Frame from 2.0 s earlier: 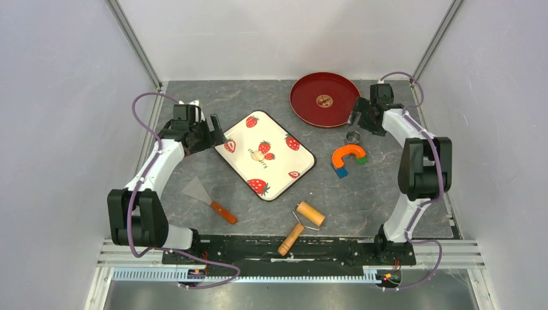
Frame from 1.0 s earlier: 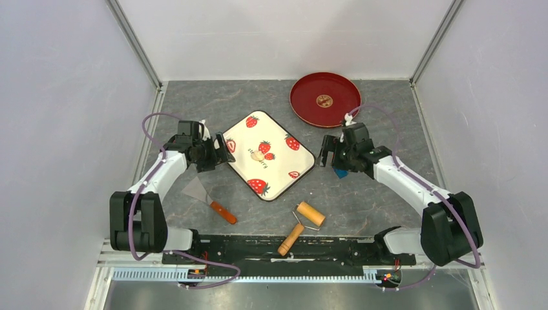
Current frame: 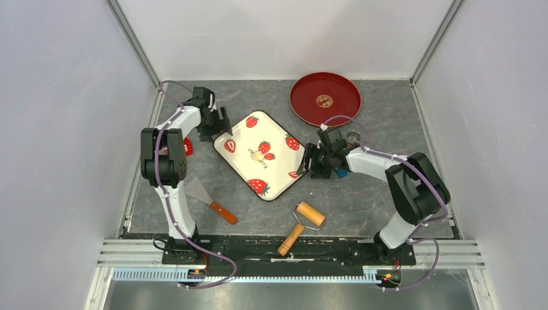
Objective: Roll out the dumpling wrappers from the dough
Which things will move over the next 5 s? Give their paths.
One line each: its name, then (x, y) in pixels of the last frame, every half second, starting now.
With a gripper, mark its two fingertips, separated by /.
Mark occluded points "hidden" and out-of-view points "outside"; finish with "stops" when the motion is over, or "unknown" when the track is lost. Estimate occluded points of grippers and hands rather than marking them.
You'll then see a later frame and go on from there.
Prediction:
strawberry-patterned tray: (265, 155) (263, 158) (265, 160) (271, 162) (271, 162) (271, 162) (272, 161) stops
pale dough lump: (258, 156) (259, 160) (264, 164) (271, 166) stops
robot's left gripper: (214, 140)/(231, 134) (217, 141)/(231, 136) (217, 168)/(230, 163) (222, 177)/(235, 171) (224, 186)/(236, 180) (228, 192)/(238, 185) (217, 181)/(230, 173) (227, 184)/(239, 178) (229, 184)/(241, 178) (227, 184)/(240, 178) (221, 186)/(236, 180)
robot's right gripper: (297, 173)/(310, 177) (295, 171)/(309, 174) (299, 152)/(315, 153) (302, 150)/(324, 148) (304, 148)/(328, 147) (309, 161)/(331, 162) (309, 169)/(328, 172) (303, 164)/(320, 168) (301, 158)/(320, 164) (301, 157)/(321, 162) (305, 152)/(326, 156)

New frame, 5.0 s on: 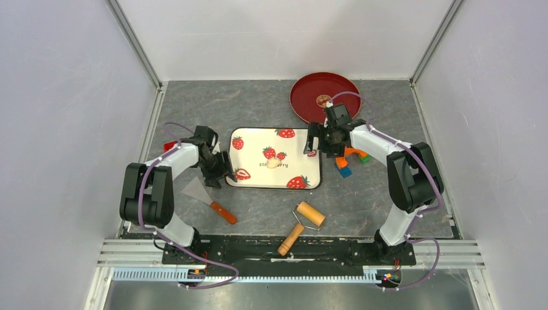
wooden dough roller: (301, 228) (301, 228) (301, 228) (301, 228) (301, 228) (301, 228) (301, 228) (303, 227) (301, 215) (297, 184) (292, 154)
robot's left gripper: (221, 186)/(235, 180) (229, 185)/(239, 180) (227, 187)/(239, 182) (224, 174)/(236, 171) (256, 182)/(268, 182) (276, 190)/(285, 192) (287, 210)/(294, 211) (299, 213)/(300, 213) (307, 205)/(307, 205) (307, 170)/(307, 170) (287, 138)/(287, 138)
robot's right gripper: (305, 152)/(326, 156) (300, 156)/(320, 160) (302, 152)/(323, 154) (310, 145)/(332, 146) (322, 157)/(343, 160) (322, 160)/(343, 163) (323, 163)/(345, 166) (325, 166)/(347, 168) (326, 165)/(348, 167) (328, 150)/(350, 153) (302, 161)/(320, 164)

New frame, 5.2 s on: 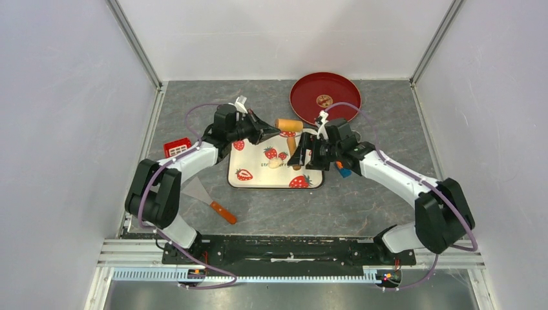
wooden dough roller: (290, 140) (290, 139) (291, 140) (293, 142) (294, 144) (293, 146) (290, 148) (286, 150) (278, 151) (271, 147) (268, 144)
robot's left gripper: (280, 131)/(280, 131) (275, 131)/(278, 126) (267, 129)/(279, 128) (275, 140)/(280, 144) (284, 147)/(288, 150) (284, 146)/(287, 149) (282, 150)/(286, 153) (277, 157)/(281, 161) (276, 159)/(276, 159) (260, 156)/(260, 156) (260, 153)/(260, 153)
robot's right gripper: (288, 164)/(304, 167) (284, 155)/(289, 156) (287, 142)/(293, 142) (296, 157)/(302, 156) (296, 164)/(302, 163) (296, 163)/(302, 162) (298, 165)/(303, 164) (295, 158)/(300, 157) (293, 152)/(298, 152) (300, 134)/(318, 141) (281, 134)/(295, 141)

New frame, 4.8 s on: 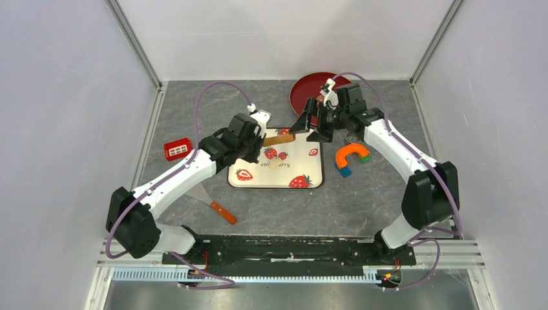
strawberry-patterned tray: (276, 158) (276, 158) (276, 158) (276, 158) (276, 158) (276, 158) (276, 158) (278, 158) (285, 159) (293, 166) (299, 170)
pale dough lump: (275, 163) (275, 163) (275, 163) (275, 163) (275, 163) (275, 163) (275, 163) (277, 163) (284, 164) (292, 170) (298, 174)
wooden dough roller: (266, 143) (270, 145) (272, 147) (274, 149) (276, 152) (281, 154) (300, 152) (312, 149) (310, 145) (312, 142) (316, 141)
robot's left gripper: (259, 152)/(259, 152) (261, 154)/(261, 154) (262, 157)/(262, 157) (262, 157)/(262, 157) (261, 156)/(265, 158) (263, 144)/(280, 148) (229, 140)/(239, 132) (227, 159)/(237, 154) (239, 161)/(239, 161) (253, 167)/(253, 167) (253, 173)/(253, 173)
robot's right gripper: (290, 132)/(306, 139) (274, 136)/(285, 142) (274, 140)/(283, 145) (274, 144)/(281, 148) (276, 148)/(280, 150) (282, 153)/(286, 154) (306, 147)/(311, 148) (314, 147)/(319, 148) (313, 143)/(318, 143) (313, 141)/(319, 142) (318, 139)/(324, 139)

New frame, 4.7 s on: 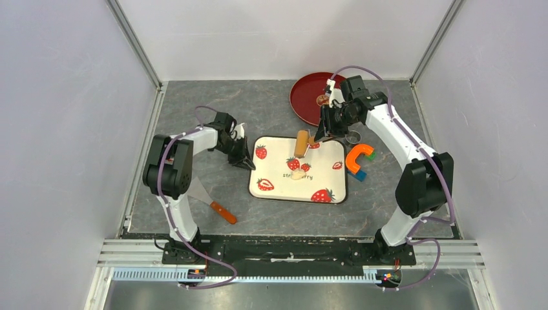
wooden dough roller: (314, 140) (317, 142) (314, 147) (311, 150) (309, 153) (309, 154) (311, 157) (313, 159) (314, 158) (311, 152) (310, 148)
robot's right gripper: (316, 139)/(321, 140) (319, 141)/(325, 141) (315, 143)/(321, 141) (311, 150)/(317, 148) (308, 154)/(315, 151) (309, 155)/(316, 153) (311, 159)/(317, 157) (312, 161)/(318, 158) (313, 159)/(319, 155) (310, 155)/(316, 152) (310, 150)/(316, 147)

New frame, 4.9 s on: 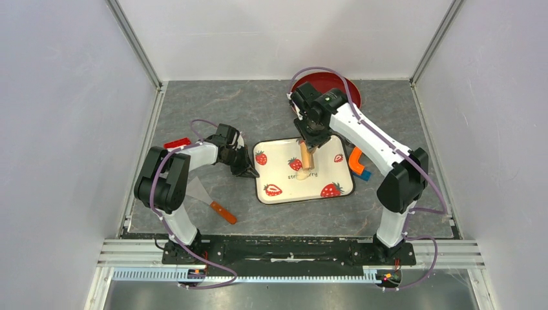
wooden dough roller: (310, 146) (311, 156) (312, 160) (311, 156) (309, 156) (309, 158) (309, 159) stops
robot's right gripper: (310, 150)/(316, 147) (310, 160)/(316, 157) (310, 161)/(316, 158) (312, 162)/(318, 159) (308, 154)/(315, 151) (308, 161)/(314, 158) (308, 162)/(314, 158) (307, 163)/(314, 160) (306, 165)/(312, 161) stops

